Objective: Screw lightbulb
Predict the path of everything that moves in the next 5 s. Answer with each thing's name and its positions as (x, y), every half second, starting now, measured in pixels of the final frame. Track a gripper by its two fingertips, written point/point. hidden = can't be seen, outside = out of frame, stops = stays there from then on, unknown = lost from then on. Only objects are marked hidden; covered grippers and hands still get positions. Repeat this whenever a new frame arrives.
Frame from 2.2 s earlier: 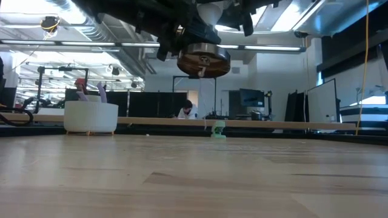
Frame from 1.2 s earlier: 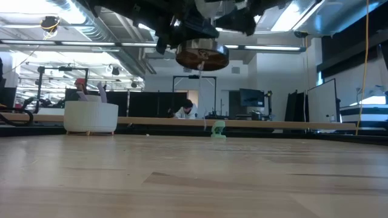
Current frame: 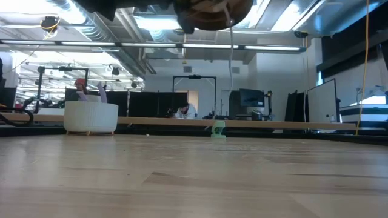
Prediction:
metal lamp base: (215, 4) (215, 7) (211, 21) (206, 37) (206, 23) (206, 9) (206, 3) (206, 4) (207, 5) (210, 31) (207, 36)
robot's left gripper: outside outside (225, 8)/outside (211, 34)/(218, 24) (210, 34)/(216, 25) (216, 13)/outside outside outside outside (223, 24)/(225, 9) (213, 33)/(220, 24)
robot's right gripper: outside outside outside outside/(198, 14) outside/(199, 19) outside outside outside outside outside/(198, 2) outside/(201, 13)

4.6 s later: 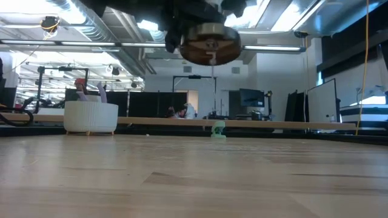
metal lamp base: (211, 37) (206, 36) (201, 34) (206, 14) (210, 24) (208, 11) (206, 4) (205, 19) (204, 34) (201, 30) (202, 14)
robot's left gripper: (220, 29)/(225, 17) (214, 32)/(221, 23) (211, 28)/(217, 19) (220, 7)/outside (220, 18)/(223, 6) outside outside outside (212, 26)/(218, 16) (207, 29)/(214, 21) (214, 16)/(216, 4)
robot's right gripper: outside/(199, 8) outside/(199, 11) outside/(223, 7) outside outside/(234, 16) outside outside outside outside/(201, 1) outside outside

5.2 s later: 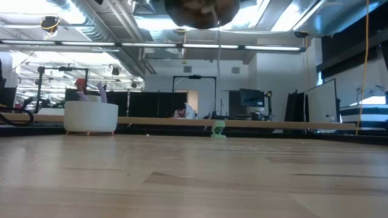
metal lamp base: (202, 4) (202, 11) (202, 17) (200, 28) (197, 34) (198, 22) (198, 4) (199, 4) (198, 5) (197, 22) (195, 31)
robot's left gripper: outside outside outside (211, 21)/(215, 10) (204, 31)/(211, 24) (204, 22)/(210, 14) outside outside outside (212, 20)/(216, 10) (203, 25)/(210, 17)
robot's right gripper: outside outside outside outside outside/(197, 3) outside outside outside outside outside outside/(192, 5)

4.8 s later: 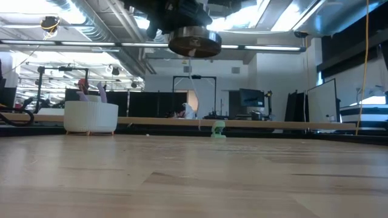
metal lamp base: (196, 35) (194, 24) (192, 13) (191, 5) (193, 9) (197, 11) (200, 18) (199, 27) (201, 35) (211, 58) (217, 89)
white light bulb: (201, 1) hidden hidden hidden hidden hidden hidden hidden hidden hidden (223, 39)
robot's left gripper: (204, 25)/(211, 17) (204, 21)/(211, 14) (216, 6)/outside outside outside outside (215, 11)/outside (207, 23)/(213, 13) (206, 24)/(212, 14) (212, 42)/(218, 36) (225, 83)/(233, 80)
robot's right gripper: outside/(193, 7) outside/(197, 6) outside outside outside outside outside outside/(193, 3) outside/(208, 3) (245, 22)/(234, 46) (252, 66)/(244, 82)

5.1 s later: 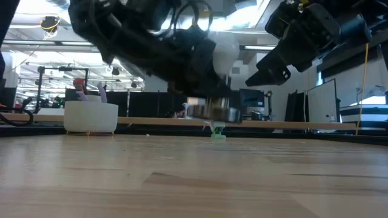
metal lamp base: (216, 102) (218, 125) (218, 127) (218, 127) (217, 127) stops
white light bulb: (223, 53) (223, 76) (219, 79) stops
robot's left gripper: (224, 95)/(232, 92) (222, 119)/(231, 119) (197, 98)/(204, 95) (185, 47)/(190, 37) (189, 46)/(196, 34) (208, 55)/(209, 46) (220, 65)/(216, 57) (223, 73)/(213, 70) (225, 76)/(215, 74) (220, 72)/(214, 68) (206, 48)/(203, 40)
robot's right gripper: (252, 67)/(244, 83) (256, 74)/(247, 88) (255, 84)/(250, 95) (238, 113)/(233, 117) (223, 133)/(218, 133) (223, 135)/(219, 134) (224, 137)/(220, 136) stops

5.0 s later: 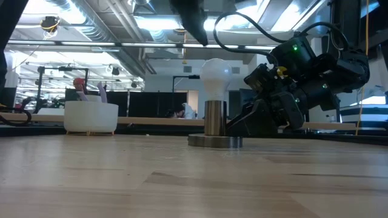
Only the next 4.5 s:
robot's left gripper: (206, 48)/(203, 40) (208, 39)/(206, 29) (206, 40)/(207, 25) (215, 68)/(216, 56) (225, 79)/(220, 71) (222, 86)/(219, 79) (214, 88)/(224, 81) (215, 88)/(239, 76) (219, 66)/(231, 53) (225, 68)/(221, 63)

